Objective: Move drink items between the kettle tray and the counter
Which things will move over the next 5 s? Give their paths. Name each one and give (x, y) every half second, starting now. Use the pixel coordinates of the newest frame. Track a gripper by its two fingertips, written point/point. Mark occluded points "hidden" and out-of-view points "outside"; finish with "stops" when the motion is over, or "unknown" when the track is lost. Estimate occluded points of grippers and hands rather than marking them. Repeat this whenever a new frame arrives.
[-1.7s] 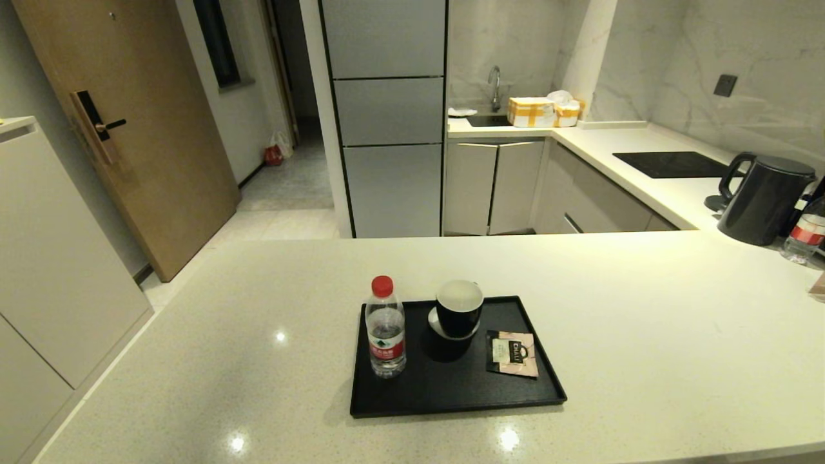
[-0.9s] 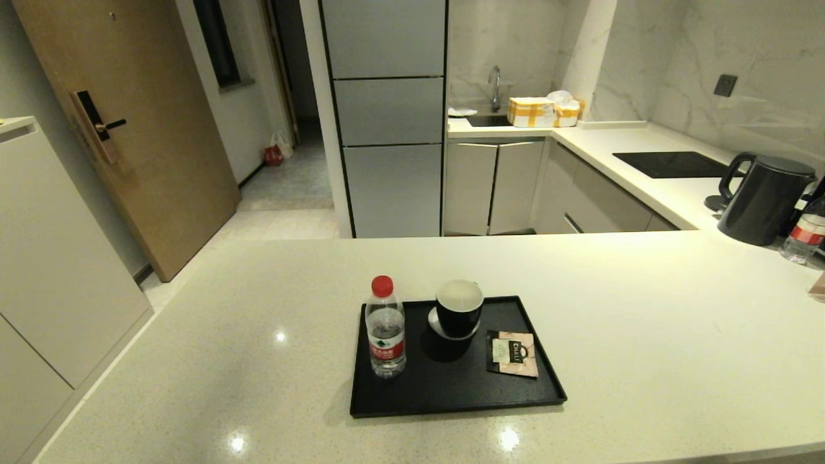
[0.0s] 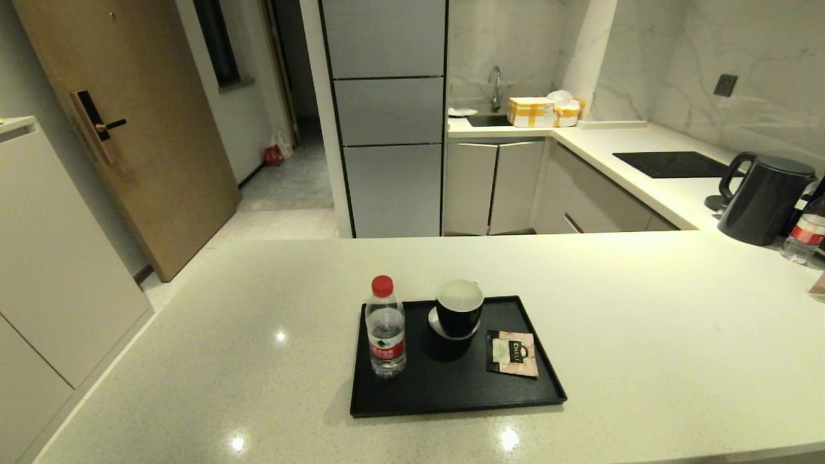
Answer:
robot's left gripper: outside (258, 404)/(260, 405) (320, 361)/(322, 362) (345, 339)/(347, 340) (346, 344)/(347, 346) (348, 345)/(349, 346) (351, 349)/(353, 351) (353, 364)/(355, 365) (350, 359)/(352, 360) (349, 356)/(351, 357) (338, 359)/(340, 361)

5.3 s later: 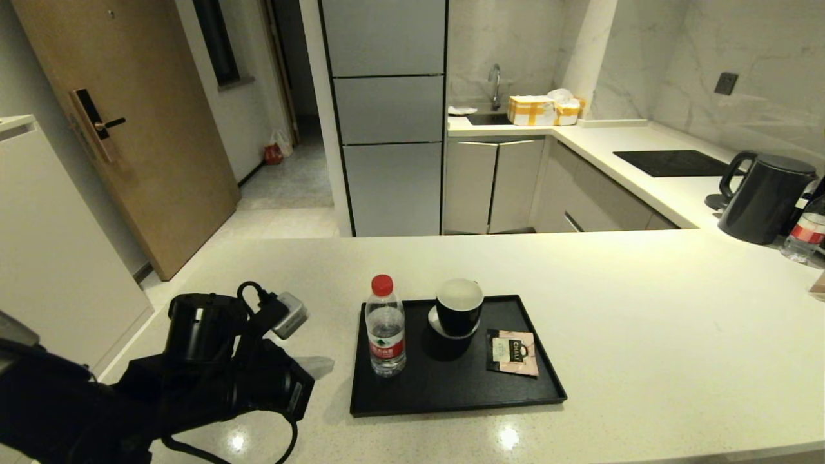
robot's left gripper: (325, 367)/(327, 368) (321, 360)/(323, 362) (321, 361)/(323, 362) (327, 360)/(329, 361) (341, 355)/(342, 356) (346, 357)/(348, 358) (349, 355)/(355, 361) (342, 342)/(371, 364) (355, 319)/(392, 346) (367, 321)/(407, 351) (377, 330)/(397, 344)

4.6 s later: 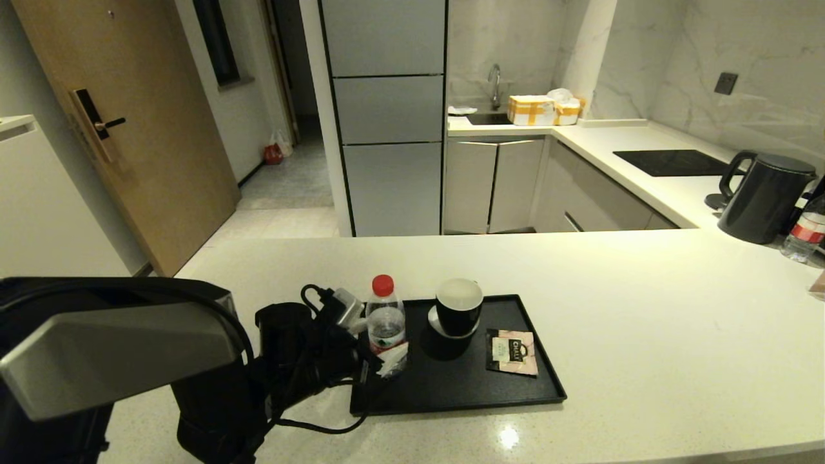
clear water bottle with red cap: (385, 330) (387, 328) (373, 320) (334, 300) (311, 293) (313, 305) (312, 312) stops
robot's left gripper: (369, 324)/(404, 349) (377, 330)/(396, 344) (366, 318)/(386, 331) (310, 289)/(332, 297) (298, 301)/(320, 307) (297, 312)/(318, 318) (295, 316)/(320, 323) (287, 318)/(326, 330) (279, 321)/(324, 334) (260, 334)/(311, 350) (213, 343)/(245, 349)

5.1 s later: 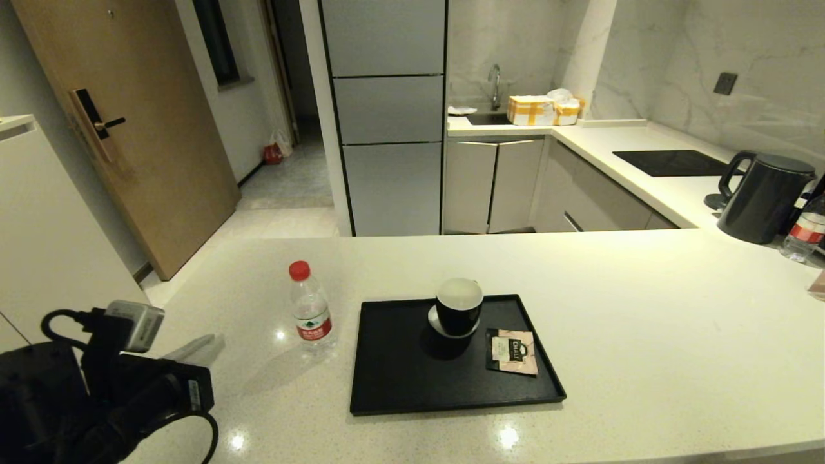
robot's left gripper: (205, 340)/(217, 342) (70, 287)/(74, 287) outside outside outside outside stops
robot's right gripper: outside outside outside outside outside outside outside outside (810, 371)/(813, 371) (660, 341)/(661, 341) (594, 350)/(596, 350)

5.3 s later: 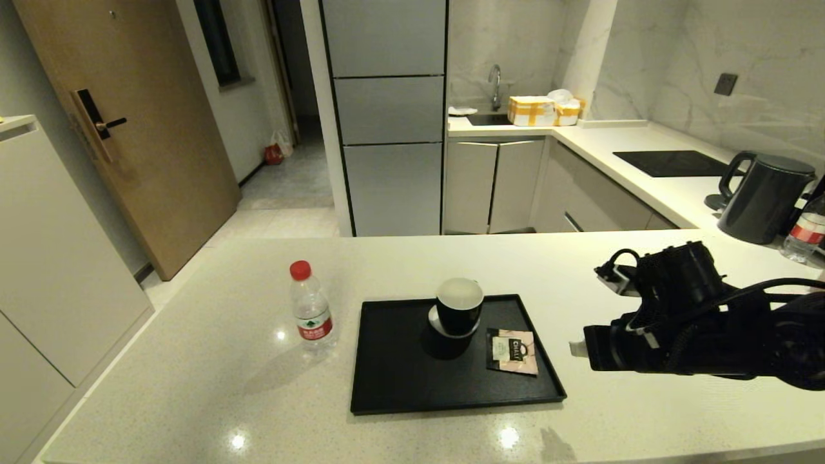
robot's right gripper: (572, 354)/(573, 354) (544, 353)/(548, 353) (524, 357)/(555, 358) (508, 361)/(549, 362) (498, 366)/(543, 367) (493, 361)/(537, 364) (491, 360)/(535, 363) (493, 359)/(538, 362) (497, 358)/(543, 360) (498, 358)/(541, 360) (511, 360)/(528, 361)

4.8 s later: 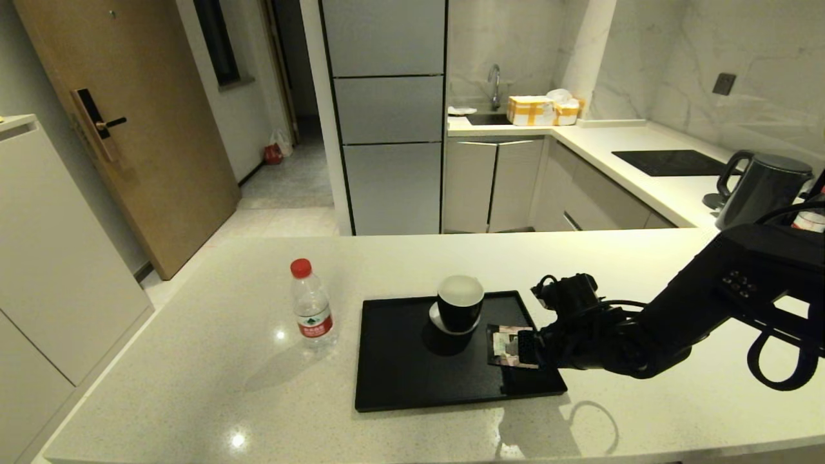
pink and black tea packet: (513, 347) (506, 340) (508, 339) (518, 344) (511, 365) stops
robot's right gripper: (507, 359)/(533, 360) (519, 361)/(520, 362) (521, 350)/(523, 350) (541, 328)/(542, 329) (588, 326)/(590, 326) (559, 339)/(561, 340) (534, 356)/(539, 357) (513, 365)/(547, 369) (505, 366)/(548, 371) (496, 363)/(544, 368) (493, 365)/(542, 368)

